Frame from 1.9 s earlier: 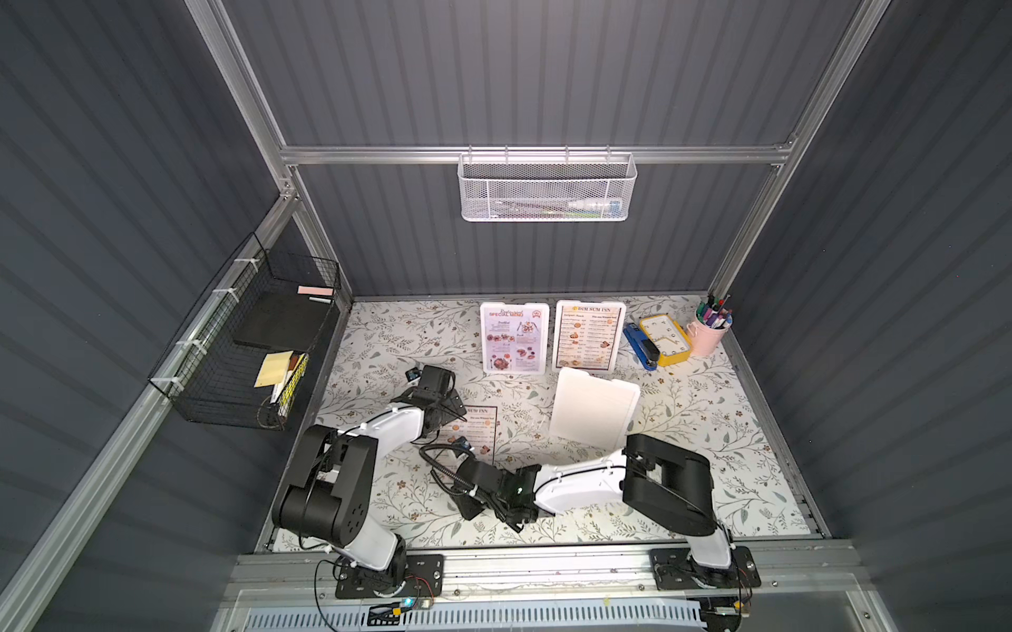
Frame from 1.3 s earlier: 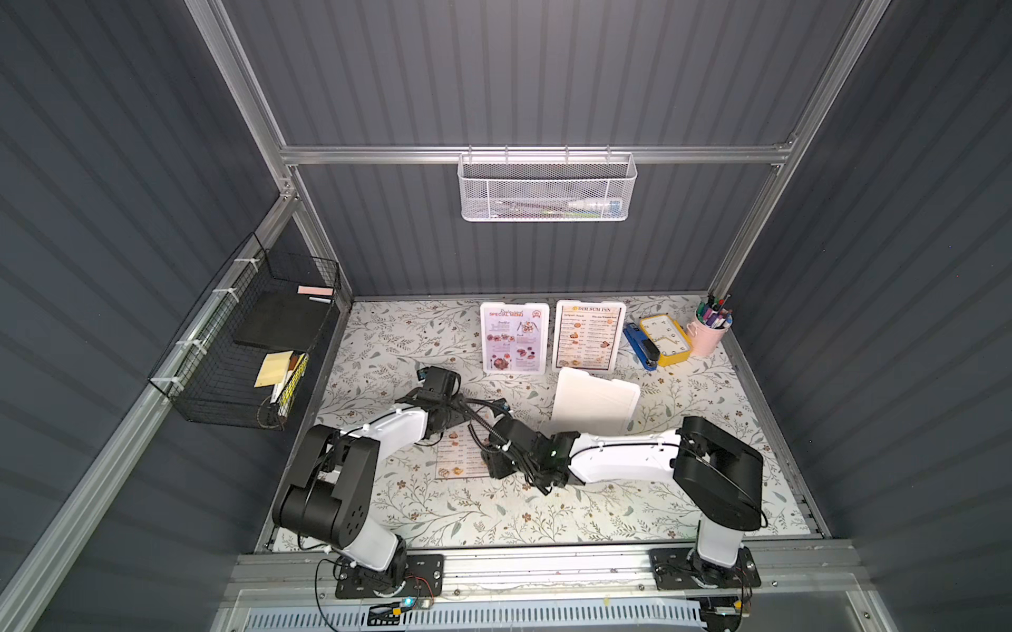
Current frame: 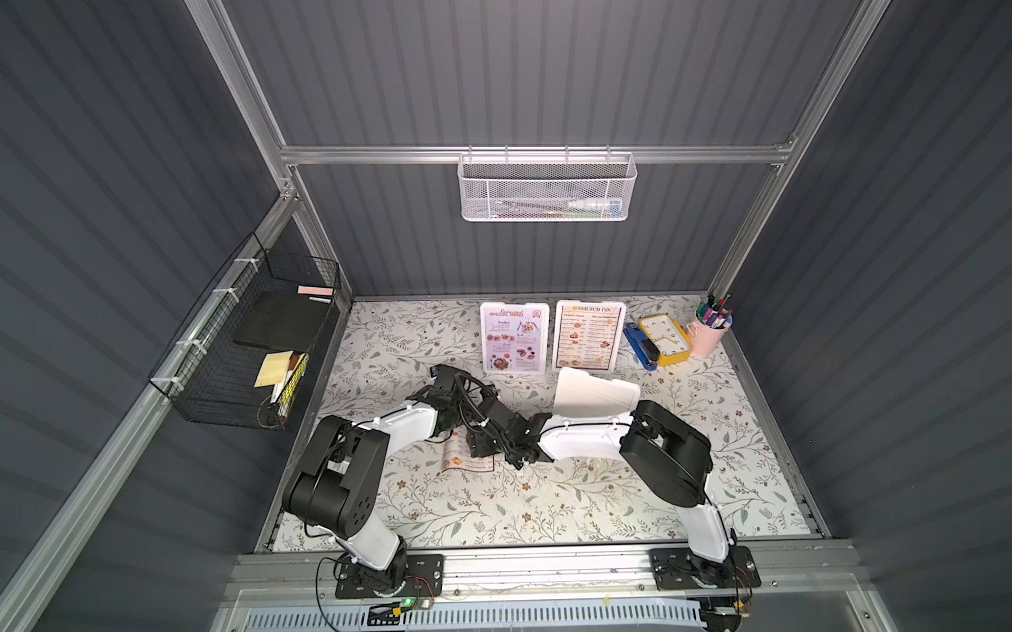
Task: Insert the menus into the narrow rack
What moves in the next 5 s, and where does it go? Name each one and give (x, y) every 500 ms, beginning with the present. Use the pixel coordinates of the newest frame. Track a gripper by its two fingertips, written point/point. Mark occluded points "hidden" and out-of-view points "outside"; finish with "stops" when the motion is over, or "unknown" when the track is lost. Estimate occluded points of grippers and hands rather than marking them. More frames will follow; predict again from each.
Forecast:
printed dim sum menu sheet: (470, 444) (523, 436) (525, 441) (515, 438) (502, 434) (492, 431) (493, 430) (495, 421) (504, 406) (513, 398) (518, 399)
robot's left gripper: (452, 411)/(466, 406) (455, 399)/(465, 396) (466, 400)/(495, 396) (474, 406)/(501, 405) (471, 405)/(496, 404) (476, 405)/(493, 404) (481, 405)/(489, 405) (491, 395)/(496, 396) (500, 383)/(504, 384) (512, 379)/(516, 381) (515, 380)/(520, 384)
robot's right gripper: (467, 439)/(493, 433) (487, 444)/(515, 437) (511, 438)/(546, 433) (514, 435)/(549, 434) (497, 427)/(532, 425) (490, 423)/(513, 422) (487, 421)/(511, 420) (492, 435)/(519, 433) (519, 420)/(550, 418) (522, 411)/(545, 408) (523, 399)/(534, 397)

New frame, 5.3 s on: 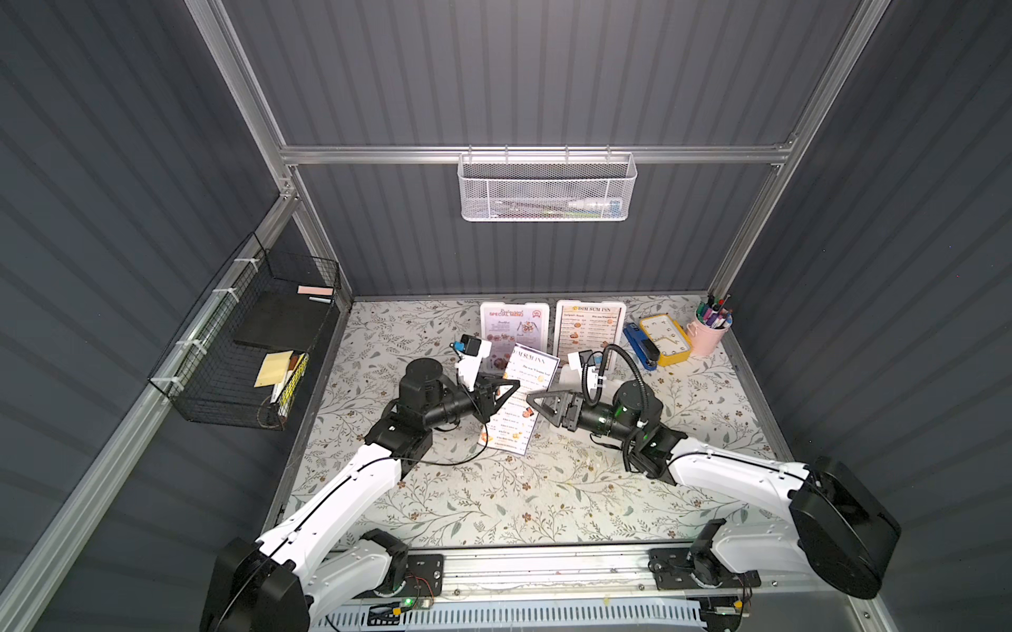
printed dim sum menu sheet: (520, 400) (522, 401) (536, 393) (551, 384) (552, 386) (548, 378) (564, 363) (576, 357) (586, 351) (593, 341) (599, 327)
robot's left gripper: (516, 380)/(520, 384) (514, 379)/(522, 385) (493, 363)/(517, 386) (516, 361)/(534, 398) (524, 344)/(539, 390) (530, 353)/(539, 384) (533, 361)/(537, 376) (545, 358)/(546, 358) (555, 346)/(555, 346) (558, 340)/(559, 349) (562, 331)/(564, 342)
robot's right gripper: (528, 398)/(533, 397) (532, 399)/(532, 398) (557, 378)/(558, 378) (580, 390)/(581, 389) (568, 394)/(568, 393) (570, 384)/(570, 383) (585, 359)/(585, 358) (595, 352)/(595, 351) (607, 346)/(613, 337) (616, 333)/(616, 332) (624, 326)/(624, 326)

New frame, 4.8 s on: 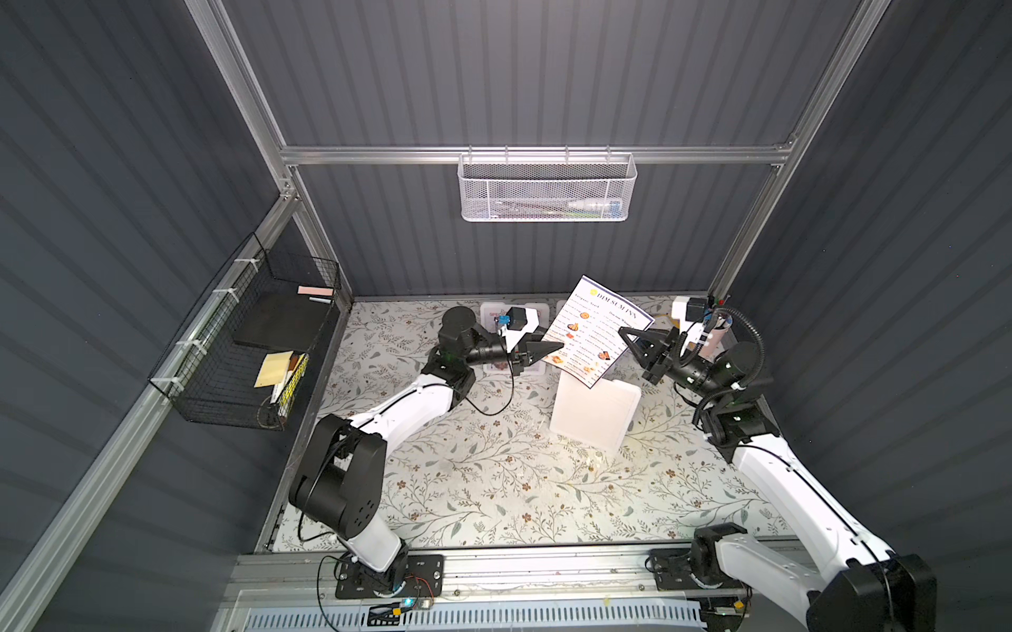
robot's left gripper: (560, 336)/(562, 346) (565, 323)/(567, 335) (567, 318)/(570, 330) (568, 317)/(571, 329) (568, 316)/(571, 329) (568, 317)/(571, 329) (568, 317)/(571, 329) (570, 318)/(572, 329) (570, 320)/(572, 328) stops
robot's right gripper: (620, 329)/(621, 329) (627, 323)/(628, 322) (631, 317)/(631, 316) (633, 313)/(634, 313) (633, 317)/(633, 316) (631, 318)/(631, 318) (632, 325)/(632, 325) (633, 328)/(633, 327) stops

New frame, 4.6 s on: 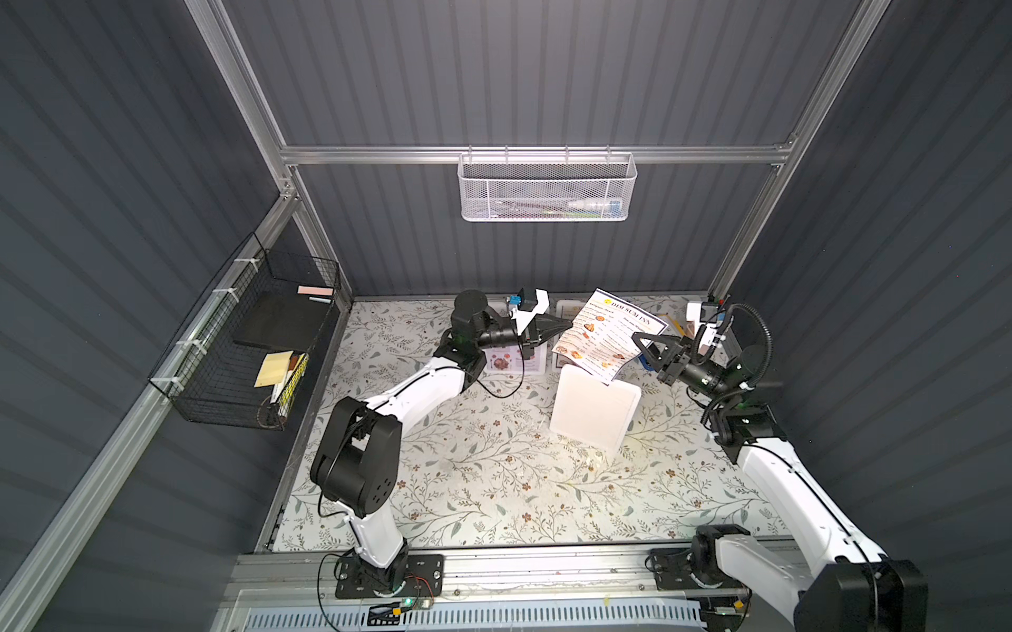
robot's left gripper: (571, 326)/(571, 326) (569, 324)/(570, 330) (567, 327)/(570, 342) (567, 334)/(569, 344) (568, 335)/(569, 345) (569, 321)/(573, 349) (571, 330)/(572, 359) (571, 344)/(571, 353) (573, 338)/(573, 343) (574, 334)/(574, 343) (577, 325)/(578, 334)

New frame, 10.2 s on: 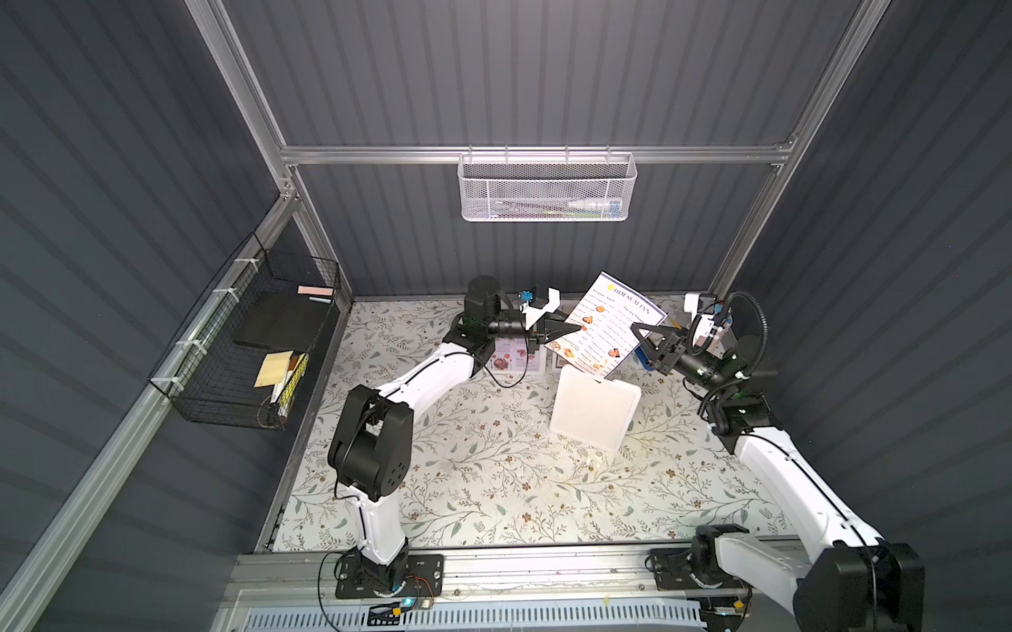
printed dim sum menu sheet: (606, 325) (606, 335) (606, 341) (609, 346) (612, 349) (615, 351) (618, 353) (614, 358) (610, 368) (606, 374) (604, 375)
robot's left gripper: (579, 324)/(579, 329) (579, 322)/(579, 330) (581, 324)/(582, 332) (591, 333)/(592, 341) (597, 337)/(598, 346) (604, 341)/(604, 350) (608, 345)/(609, 354) (605, 352)/(605, 361) stops
robot's right gripper: (633, 325)/(633, 325) (632, 332)/(632, 332) (632, 337)/(633, 337) (636, 343)/(637, 342) (641, 339)/(642, 339) (643, 341)/(644, 341) (645, 339)/(645, 339) (641, 336)/(643, 335) (635, 345)/(636, 345) (634, 354)/(635, 353) (635, 347)/(639, 345)

